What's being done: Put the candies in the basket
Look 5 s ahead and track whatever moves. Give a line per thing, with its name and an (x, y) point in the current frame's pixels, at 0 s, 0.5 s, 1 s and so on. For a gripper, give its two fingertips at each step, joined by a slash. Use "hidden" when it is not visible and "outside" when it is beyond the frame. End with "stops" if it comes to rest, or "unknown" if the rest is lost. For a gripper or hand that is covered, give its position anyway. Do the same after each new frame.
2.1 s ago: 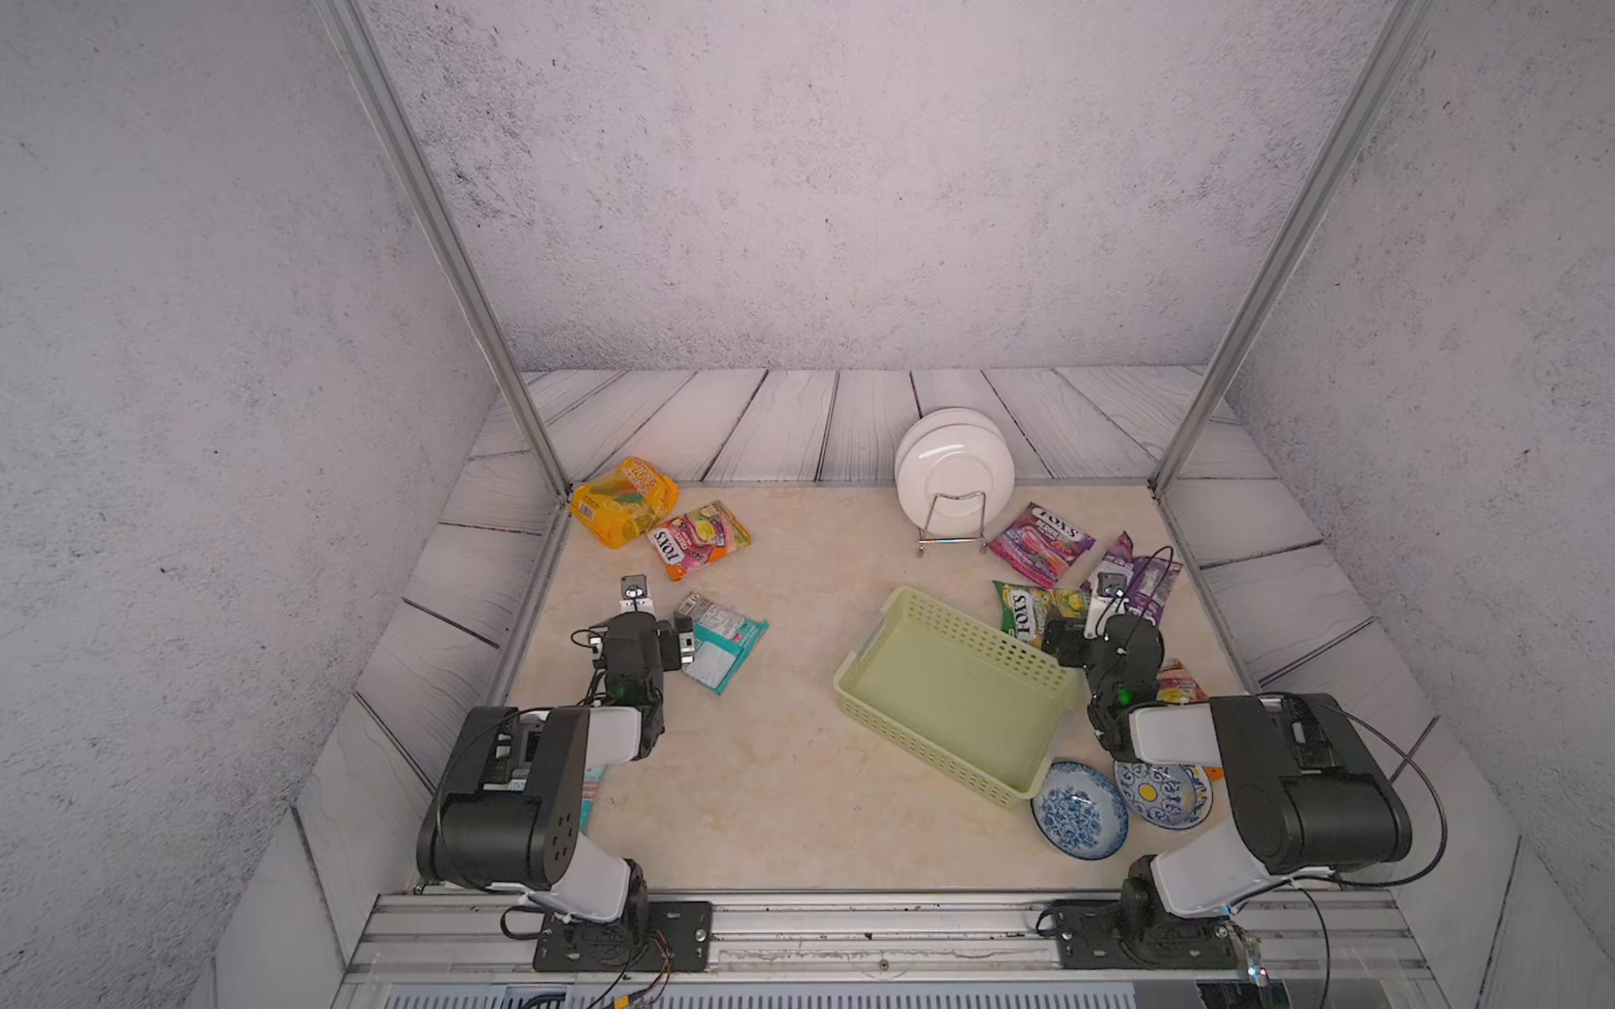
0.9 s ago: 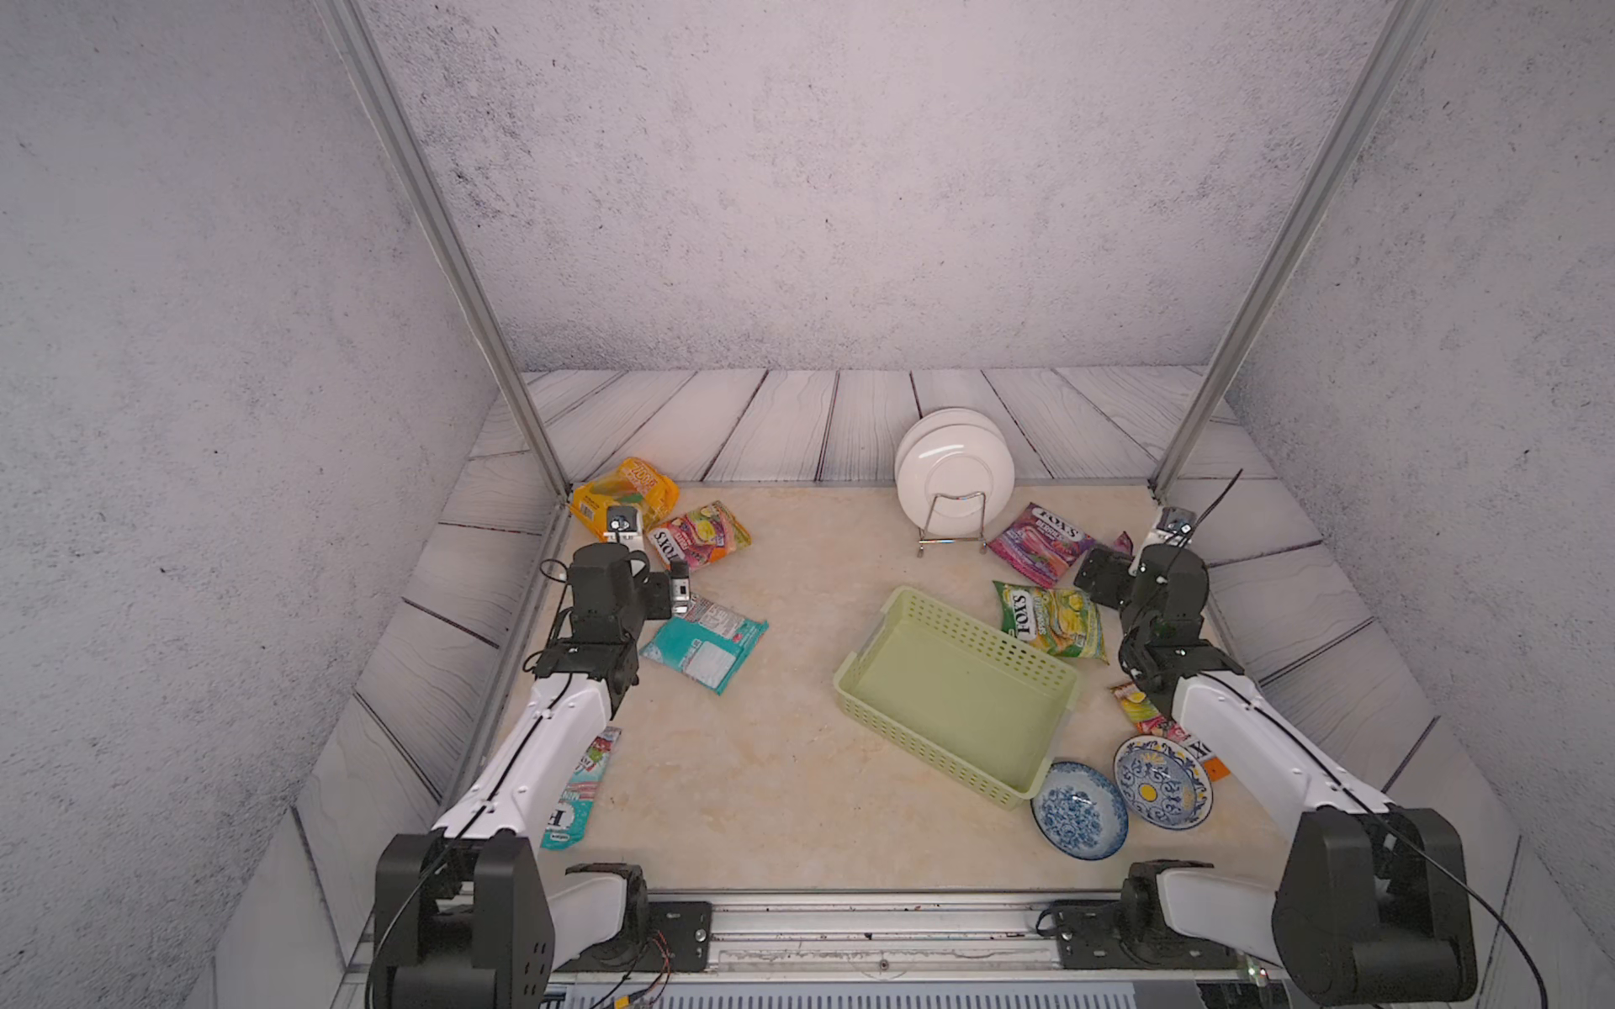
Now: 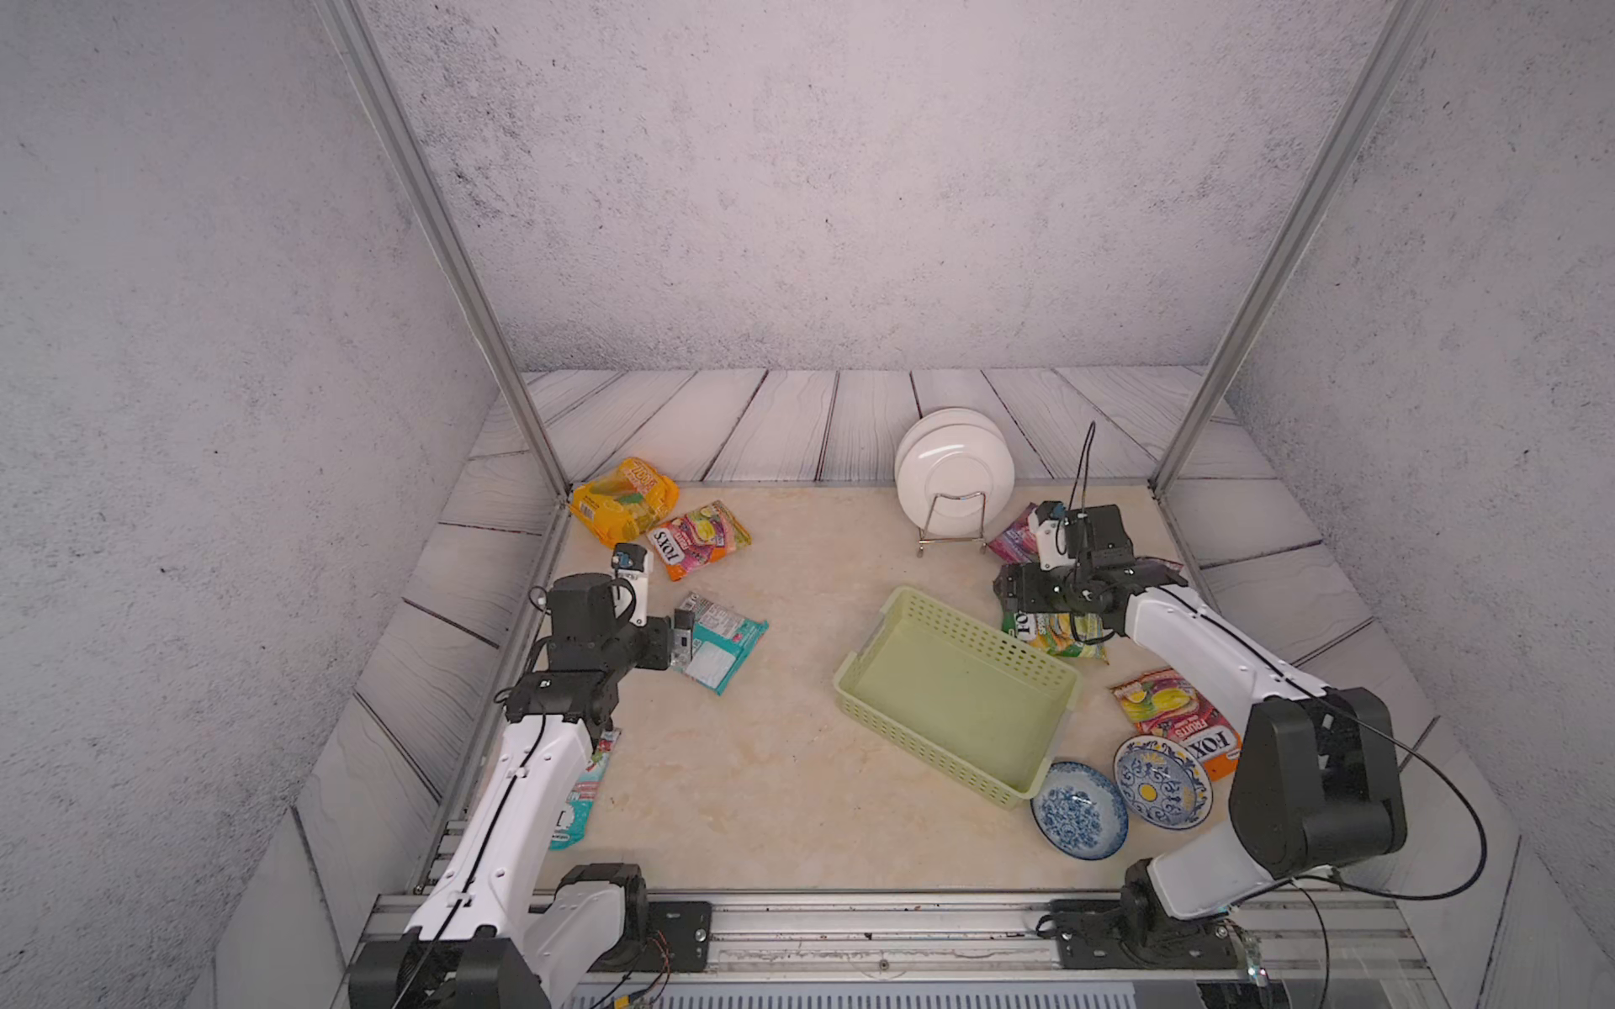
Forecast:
light green plastic basket: (956, 694) (956, 694) (954, 696) (918, 668) (899, 660) (888, 654) stops
robot's right gripper: (993, 588)/(1043, 587) (964, 629)/(1003, 621) (966, 629)/(982, 626) (964, 628)/(968, 627) (955, 628)/(958, 628) (945, 629)/(948, 630) (947, 626)/(965, 630) (984, 600)/(1015, 601) (993, 597)/(1022, 595) (990, 614)/(1014, 612) (1002, 619)/(1011, 618)

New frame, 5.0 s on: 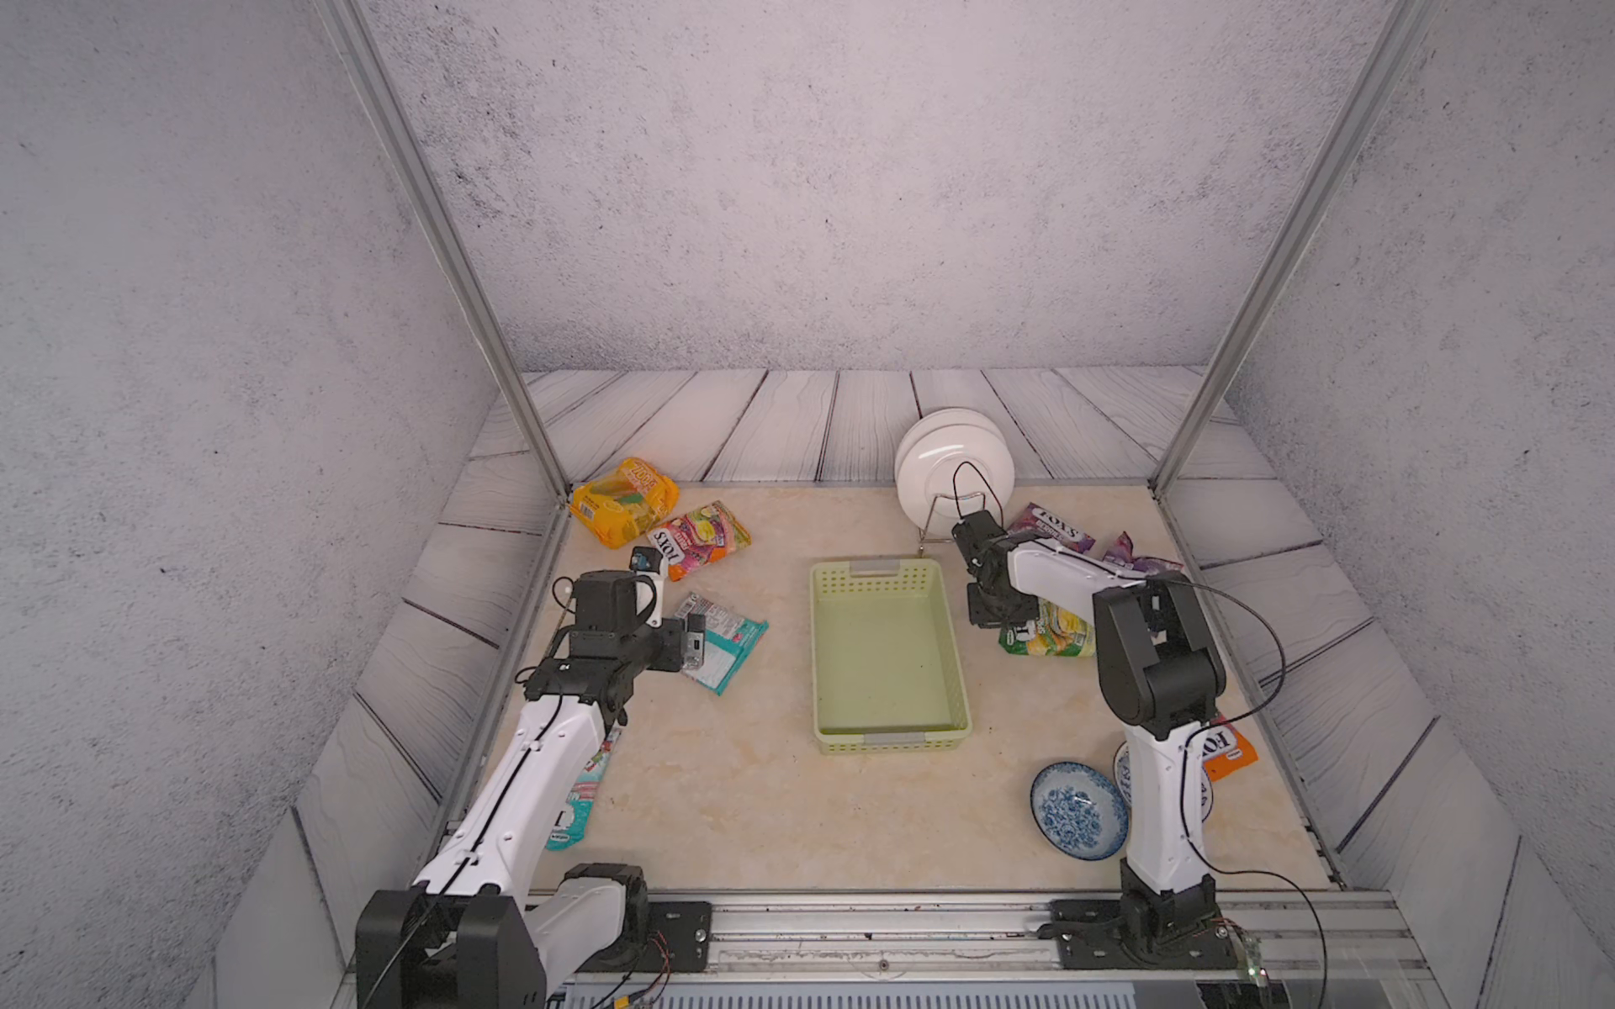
green and yellow candy bag: (1050, 621) (1052, 626) (1014, 621) (979, 599) (943, 578) (927, 577) (932, 597) (934, 613) (911, 618) (881, 628) (881, 628)
robot's right gripper: (1002, 619)/(1011, 618) (1008, 616)/(1010, 616) (1013, 576)/(1016, 576) (987, 534)/(989, 534) (943, 526)/(945, 527) (928, 547)/(929, 548) (933, 561)/(935, 562) (932, 572)/(934, 572) (897, 578)/(899, 578) (868, 582)/(892, 584) (877, 607)/(903, 607)

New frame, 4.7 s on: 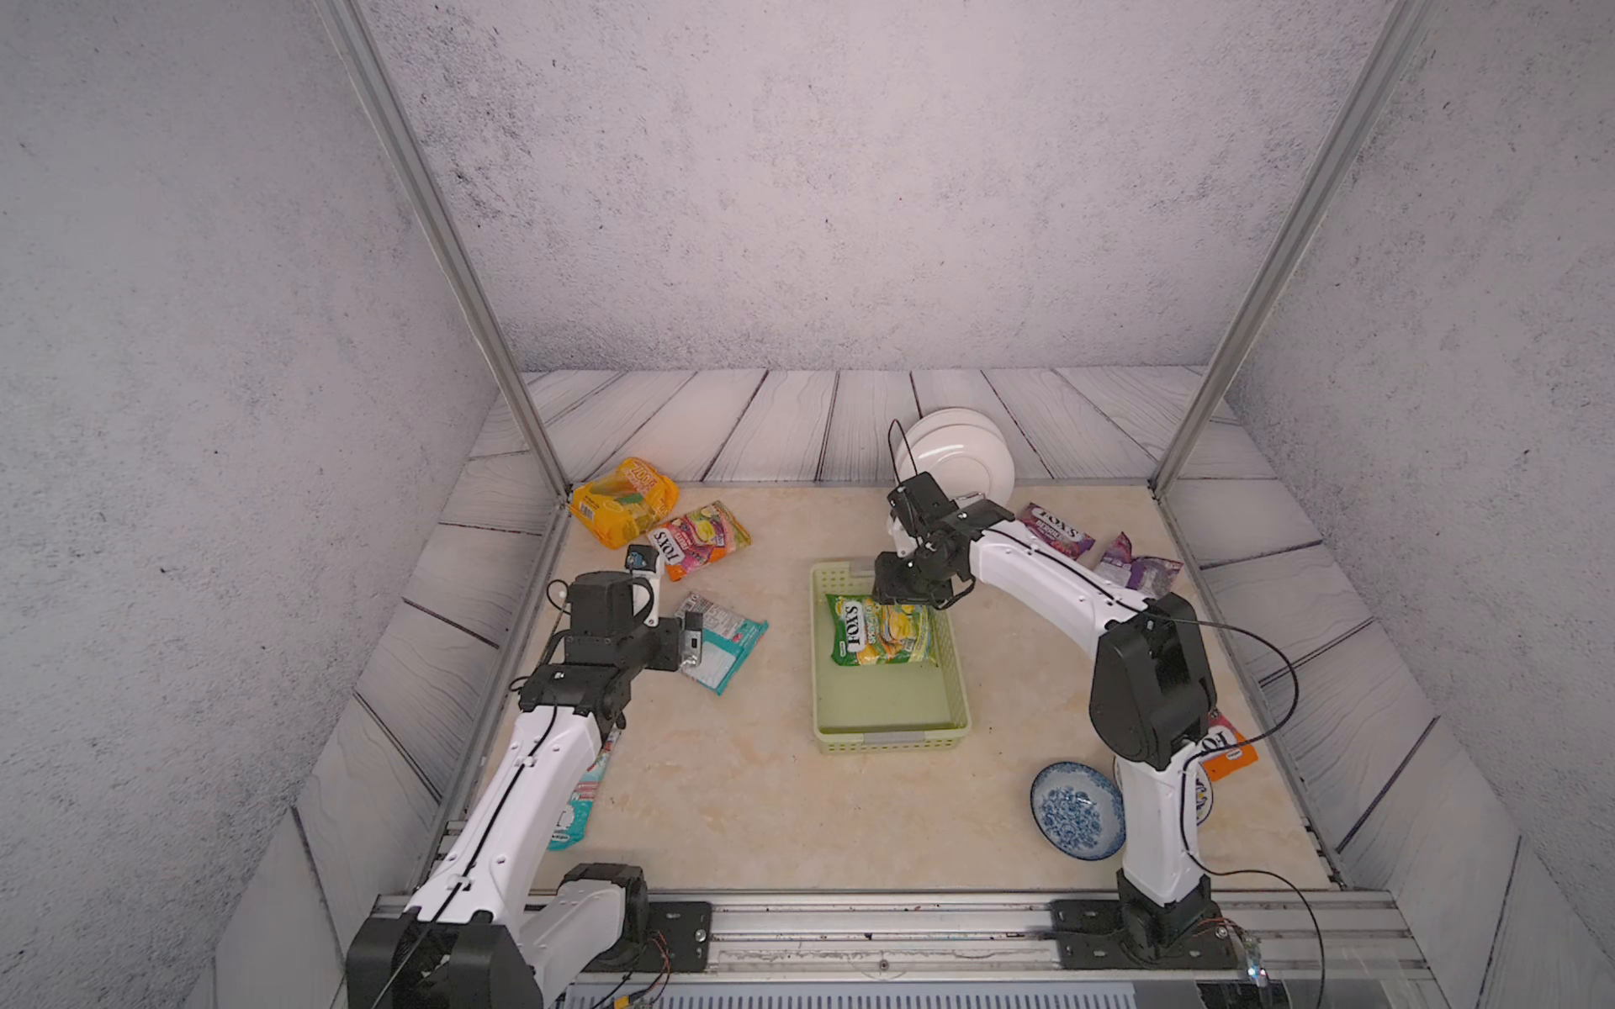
robot's left gripper: (634, 616)/(700, 621) (634, 616)/(700, 621) (635, 616)/(701, 621) (639, 616)/(705, 622) (645, 609)/(710, 614) (637, 605)/(701, 606) (631, 601)/(693, 605) (646, 603)/(691, 611) (663, 609)/(695, 615) (686, 622)/(688, 622) (690, 615)/(690, 615)
robot's right gripper: (873, 596)/(902, 597) (873, 616)/(897, 616) (865, 633)/(885, 633) (860, 633)/(880, 633) (880, 598)/(909, 597) (948, 607)/(1007, 594) (1007, 633)/(1073, 609) (1030, 652)/(1103, 625) stops

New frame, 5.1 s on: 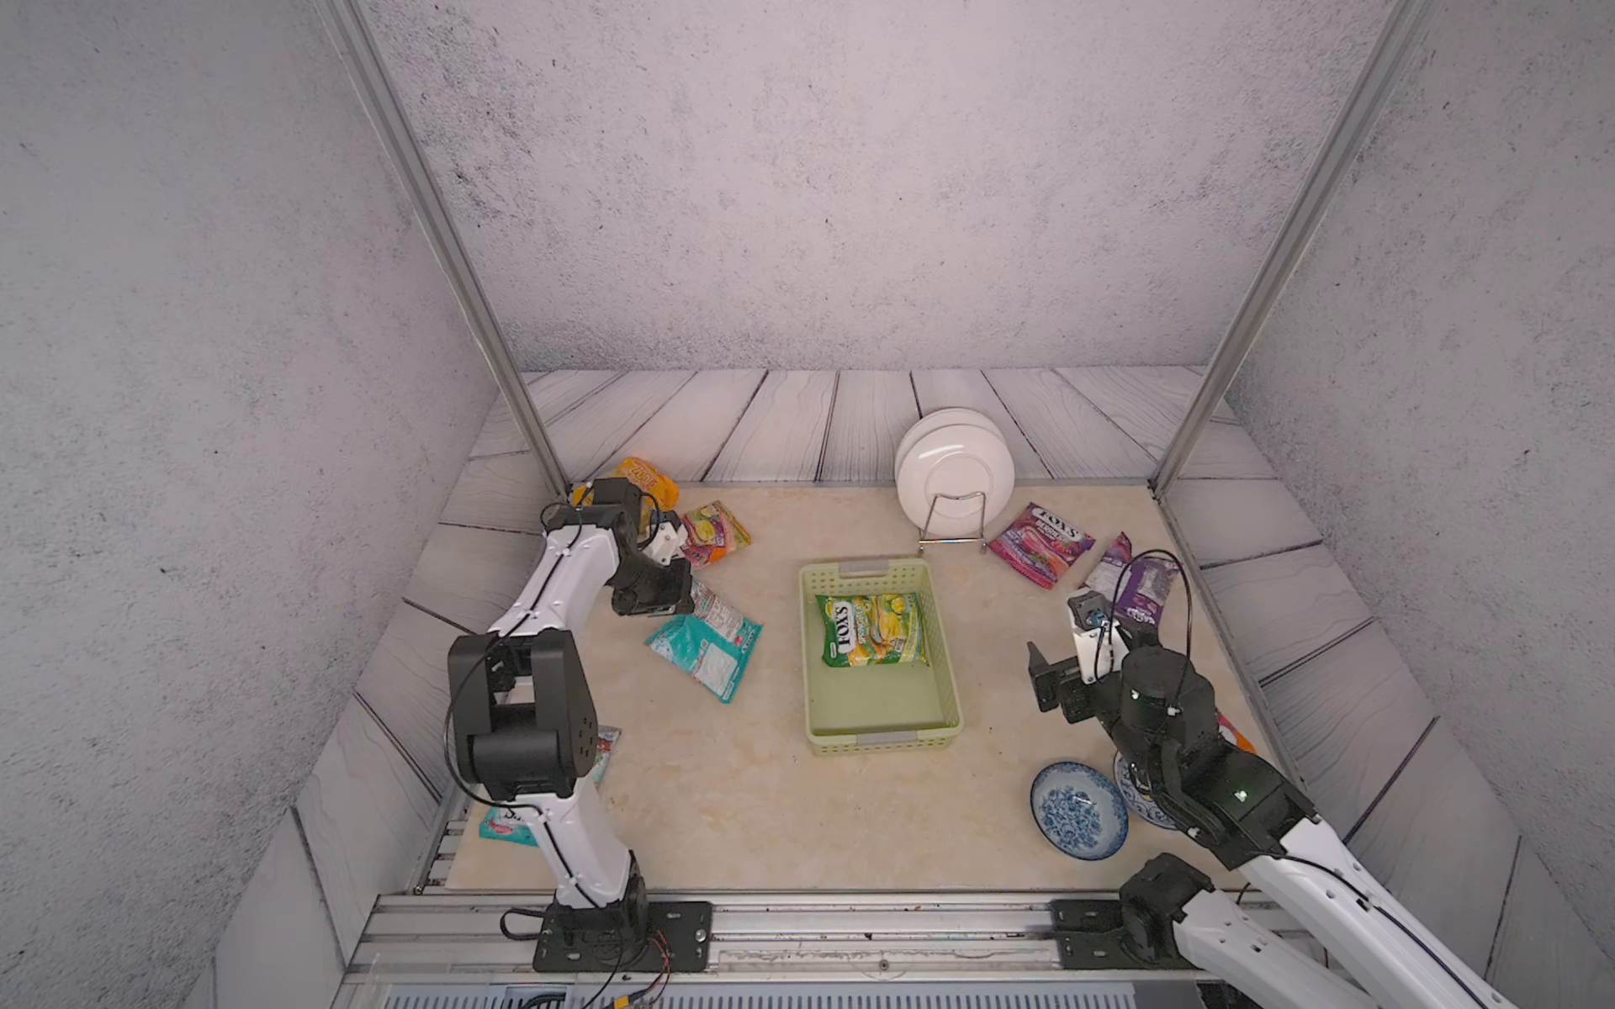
teal candy bag: (707, 643) (729, 608) (789, 627) (849, 646) (875, 661) (878, 686) stops
robot's left gripper: (691, 609)/(692, 609) (709, 574)/(710, 574) (759, 549)/(760, 548) (841, 607)/(841, 606) (859, 631)/(859, 630) (864, 652)/(872, 646) (831, 652)/(873, 622) (762, 602)/(819, 595) (660, 588)/(726, 593) (633, 596)/(700, 598) (632, 595)/(700, 598)
robot's right gripper: (1031, 645)/(1106, 619) (1027, 646)/(1101, 619) (1024, 648)/(1097, 620) (1024, 646)/(1098, 619) (1026, 644)/(1100, 618) (1028, 644)/(1102, 618) (1027, 646)/(1101, 619) (994, 644)/(1061, 613) (938, 621)/(990, 603) (876, 619)/(906, 613) (835, 631)/(856, 626)

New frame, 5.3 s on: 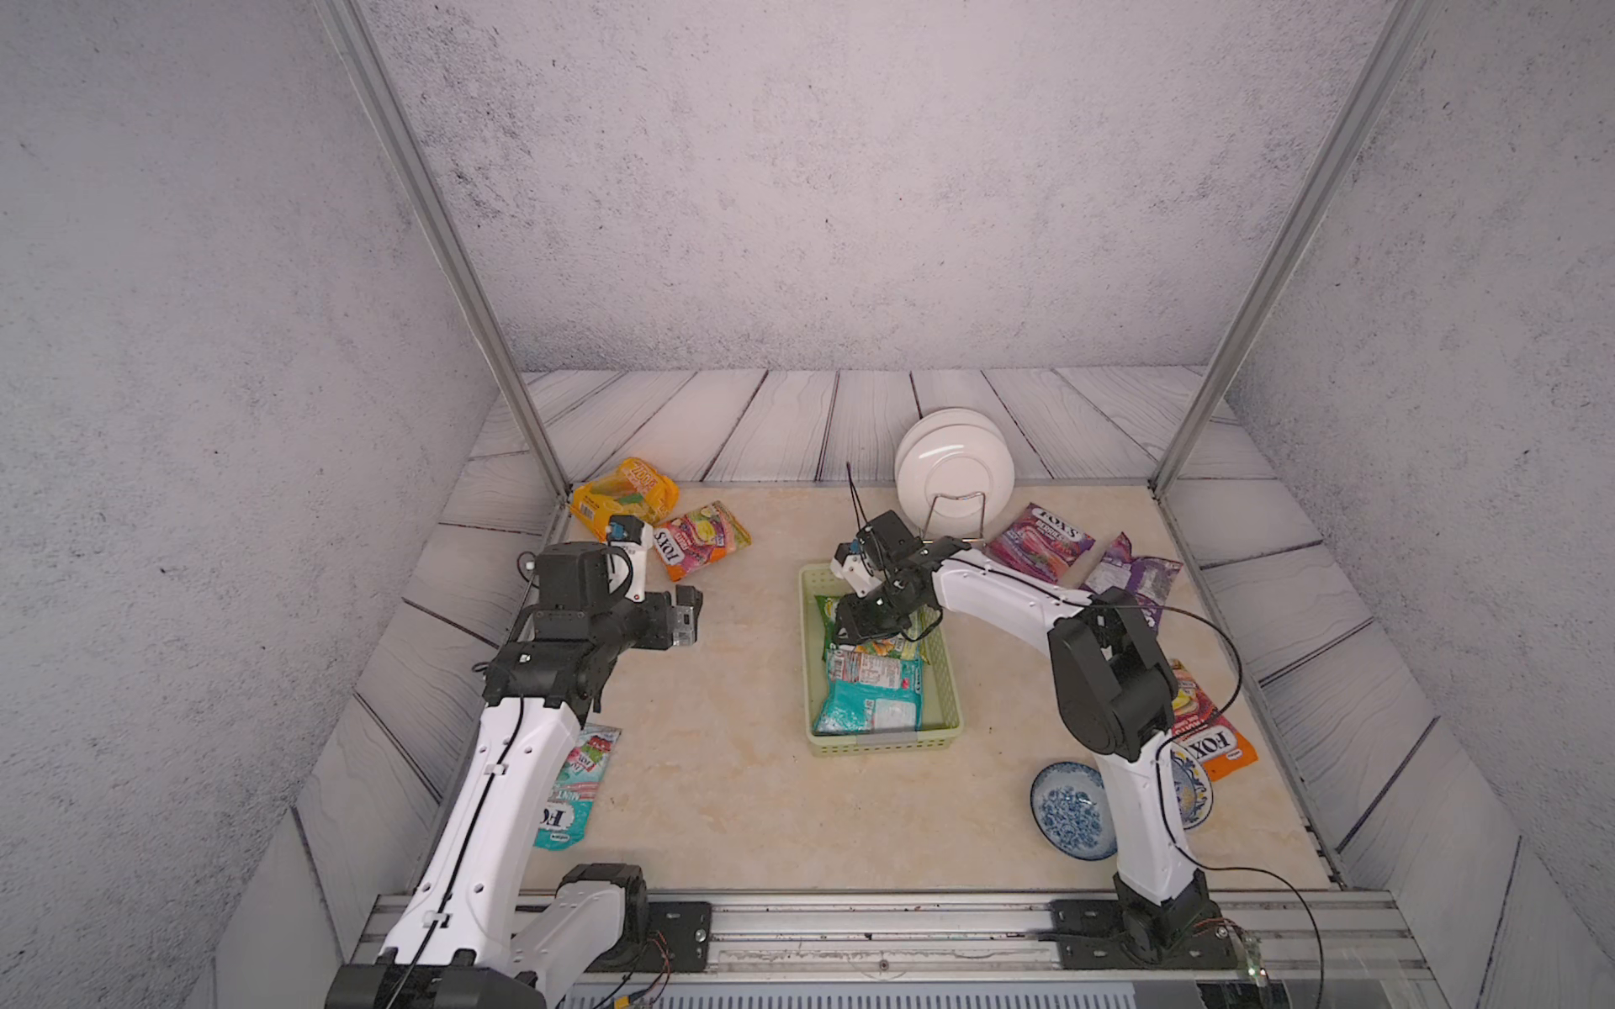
robot's right gripper: (831, 641)/(848, 638) (821, 668)/(834, 664) (825, 652)/(839, 647) (823, 662)/(839, 657) (824, 677)/(839, 672) (835, 672)/(853, 664) (829, 699)/(841, 694) (848, 679)/(865, 671) (909, 642)/(946, 630) (921, 684)/(961, 674) (910, 691)/(943, 685)

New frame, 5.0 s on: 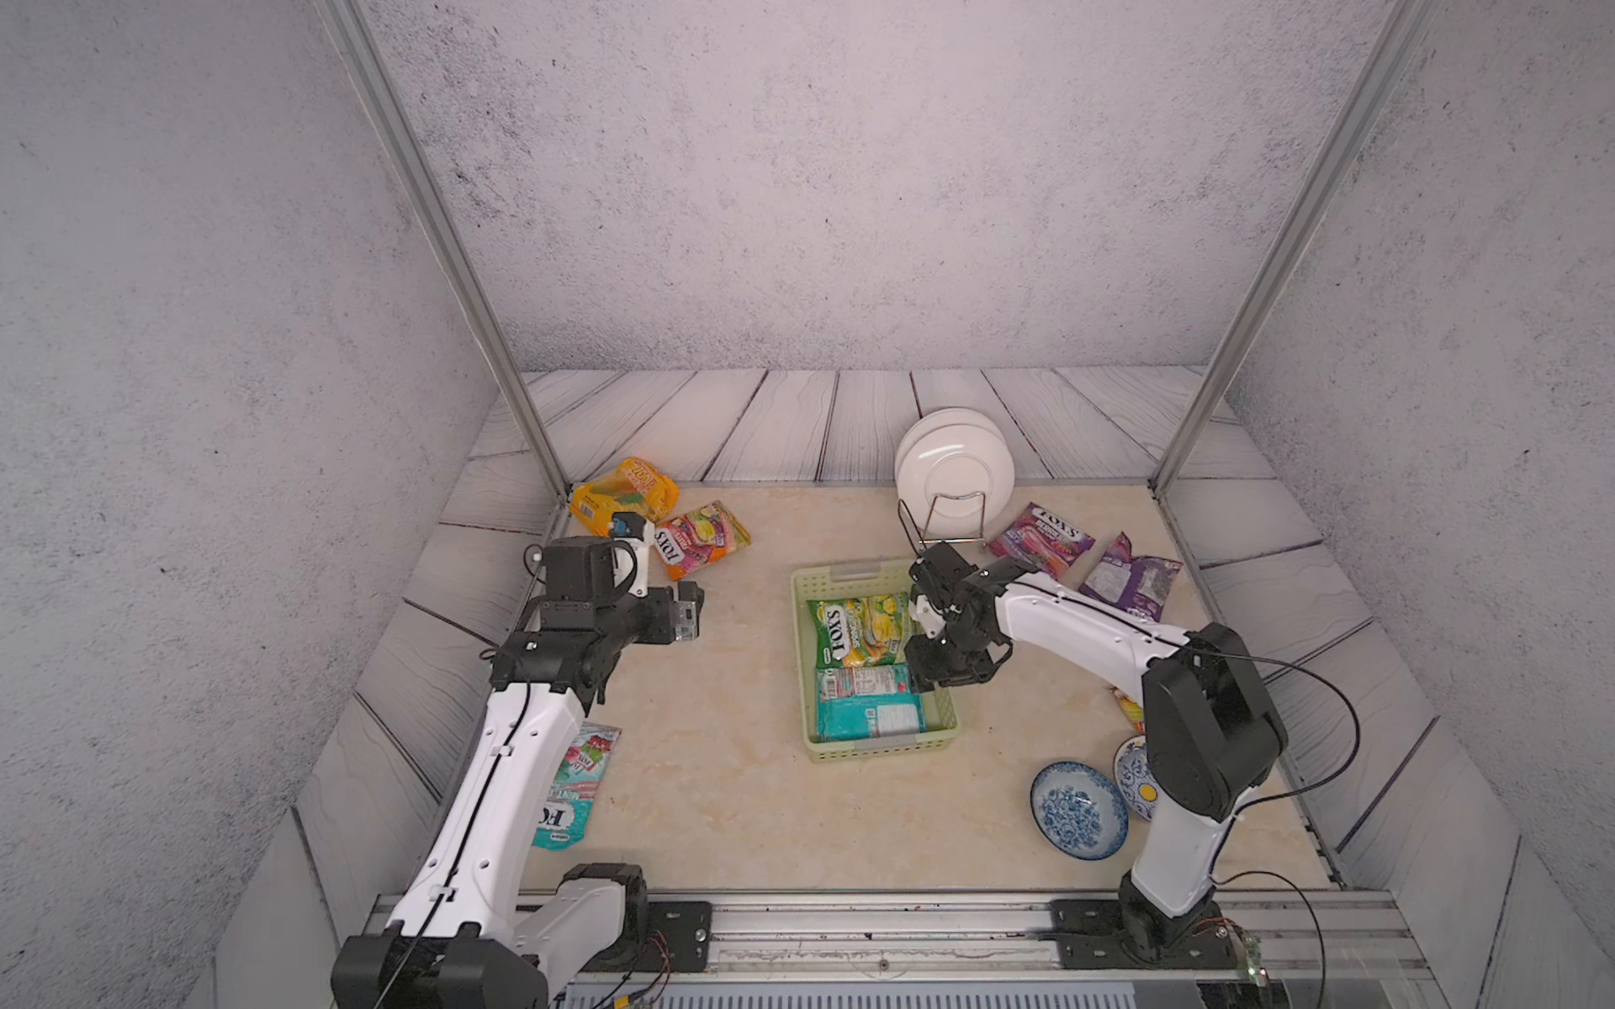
orange and pink candy bag: (697, 540) (697, 540) (697, 540) (697, 540) (697, 540) (697, 540) (697, 540) (702, 530) (719, 503) (776, 508) (818, 535)
robot's left gripper: (636, 594)/(702, 596) (625, 567)/(693, 564) (628, 551)/(693, 541) (623, 551)/(675, 531) (639, 558)/(680, 537) (651, 562)/(681, 545) (666, 553)/(673, 549) (674, 538)/(677, 536) (692, 488)/(695, 485) (755, 489)/(759, 487) (828, 546)/(831, 544)
robot's right gripper: (910, 691)/(943, 685) (915, 688)/(949, 682) (966, 655)/(1016, 645) (1028, 661)/(1097, 641) (1055, 675)/(1131, 654) stops

